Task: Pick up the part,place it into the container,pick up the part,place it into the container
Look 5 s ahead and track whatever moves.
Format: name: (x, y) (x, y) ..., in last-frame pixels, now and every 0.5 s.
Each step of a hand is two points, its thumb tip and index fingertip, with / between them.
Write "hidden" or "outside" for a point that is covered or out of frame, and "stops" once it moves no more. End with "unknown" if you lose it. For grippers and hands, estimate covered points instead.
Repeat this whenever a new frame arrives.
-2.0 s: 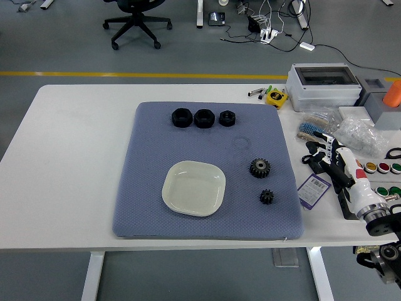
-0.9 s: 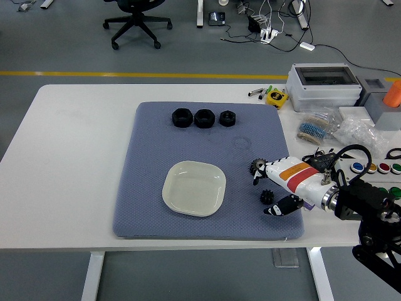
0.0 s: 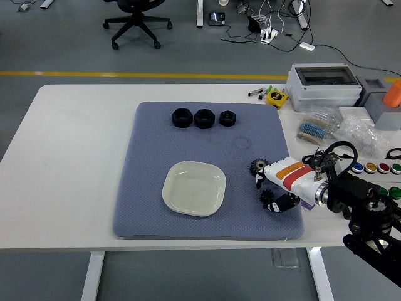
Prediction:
small black gear: (267, 197) (268, 198) (271, 198) (272, 199) (271, 197) (260, 189) (228, 180) (195, 186) (188, 205) stops
white and black robot hand: (264, 206)/(258, 188) (268, 205)/(263, 192) (271, 206)/(266, 193) (272, 206)/(267, 193) (271, 204)/(266, 192) (261, 196)/(255, 183) (229, 189)/(223, 175) (196, 190)/(188, 167) (206, 185)/(197, 140) (236, 171)/(233, 138) (250, 178)/(247, 155)

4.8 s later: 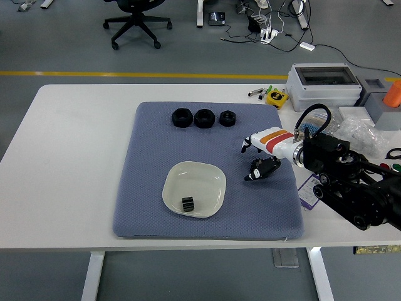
large black gear: (260, 168) (260, 168) (260, 169) (259, 166) (243, 158) (205, 166) (197, 176) (200, 196) stops
white and black robot hand: (244, 179)/(242, 152) (257, 178)/(253, 158) (261, 179)/(257, 161) (261, 176)/(256, 158) (246, 169)/(239, 150) (210, 179)/(200, 157) (201, 185)/(191, 163) (204, 191)/(183, 151) (206, 172)/(197, 129) (217, 131)/(227, 85) (268, 85)/(272, 55)

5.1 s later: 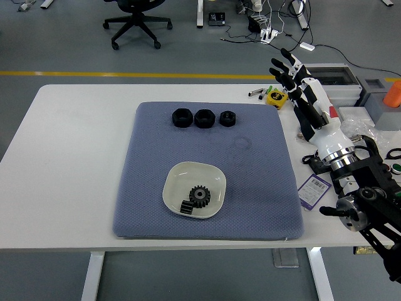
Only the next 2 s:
white and black robot hand: (280, 76)/(281, 50) (321, 92)/(308, 90) (323, 113)/(310, 112) (323, 124)/(315, 119) (325, 130)/(317, 120)

